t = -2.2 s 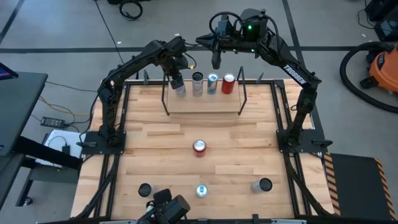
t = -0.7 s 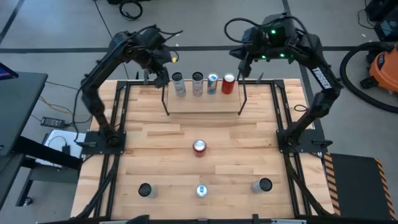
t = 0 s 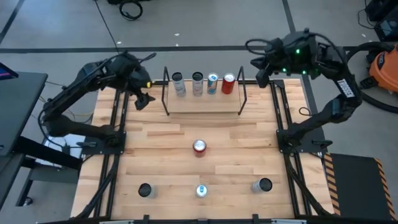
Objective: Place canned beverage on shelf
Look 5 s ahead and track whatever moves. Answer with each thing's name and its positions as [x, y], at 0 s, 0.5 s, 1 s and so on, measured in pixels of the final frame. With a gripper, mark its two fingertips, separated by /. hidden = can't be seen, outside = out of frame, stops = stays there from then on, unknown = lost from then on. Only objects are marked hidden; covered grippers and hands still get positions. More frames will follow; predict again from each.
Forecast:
robot's left gripper: [151, 87]/[155, 99] [160, 97]/[163, 108] [173, 104]/[175, 117] [175, 109]/[176, 123] [176, 116]/[176, 129] stops
robot's right gripper: [250, 63]/[251, 62] [246, 82]/[247, 81] [232, 100]/[233, 98] [222, 106]/[222, 105] [210, 116]/[211, 115] [208, 124]/[208, 119] [210, 130]/[208, 120] [209, 129]/[207, 119] [206, 124]/[205, 113] [208, 131]/[205, 113] [204, 128]/[202, 110]

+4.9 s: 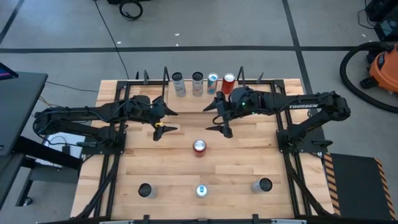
red soda can: [199, 148] [199, 148] [199, 148] [199, 148] [199, 148] [199, 148] [199, 148] [199, 148] [199, 148] [203, 137] [209, 119]
robot's right gripper: [206, 129]/[203, 111] [206, 135]/[201, 118] [200, 144]/[195, 128] [198, 147]/[195, 133] [201, 150]/[196, 135] [204, 154]/[195, 140] [205, 155]/[194, 142] [204, 154]/[194, 142] [204, 155]/[194, 142] [201, 152]/[195, 141] [207, 128]/[203, 115]

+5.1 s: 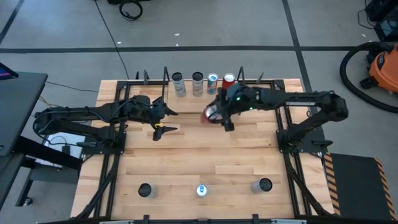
red soda can: [210, 115] [223, 100] [227, 100] [228, 99] stops
robot's right gripper: [209, 121]/[207, 108] [221, 99]/[223, 87] [224, 102]/[227, 91] [226, 101]/[230, 91] [227, 100]/[230, 89] [226, 100]/[231, 88] [227, 94]/[232, 81] [228, 117]/[226, 103] [224, 149]/[215, 134] [219, 164]/[206, 152] [215, 176]/[201, 165]

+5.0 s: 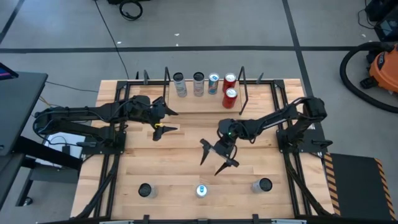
blue and silver can: [201, 191] [201, 191] [201, 191] [201, 191] [201, 191] [201, 191] [201, 191] [201, 191] [200, 190] [198, 184] [198, 168]
robot's right gripper: [215, 176]/[201, 165] [217, 181]/[201, 175] [220, 181]/[203, 176] [212, 183]/[196, 176] [210, 193]/[195, 183] [209, 195]/[195, 184] [208, 195]/[194, 184] [206, 197]/[193, 186] [207, 198]/[194, 187] [205, 196]/[196, 189] [200, 175]/[192, 167]

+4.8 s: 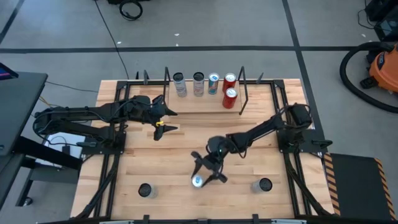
blue and silver can: [197, 181] [200, 149] [207, 111] [211, 105] [215, 100] stops
robot's right gripper: [201, 188]/[192, 179] [201, 155]/[194, 145] [206, 117]/[204, 107] [211, 100]/[211, 91] [214, 100]/[214, 91] [214, 99]/[215, 91] [213, 99]/[214, 90] [213, 99]/[215, 90] [212, 95]/[214, 85] [212, 95]/[212, 84] [223, 110]/[217, 95]

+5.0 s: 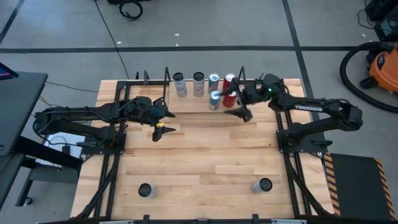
robot's right gripper: [223, 110]/[217, 95] [240, 137]/[226, 120] [249, 158]/[230, 145] [246, 170]/[232, 154] [260, 175]/[248, 161] [265, 181]/[254, 166] [271, 186]/[260, 169] [270, 194]/[260, 176] [267, 195]/[258, 178] [265, 194]/[258, 178] [259, 190]/[255, 177]

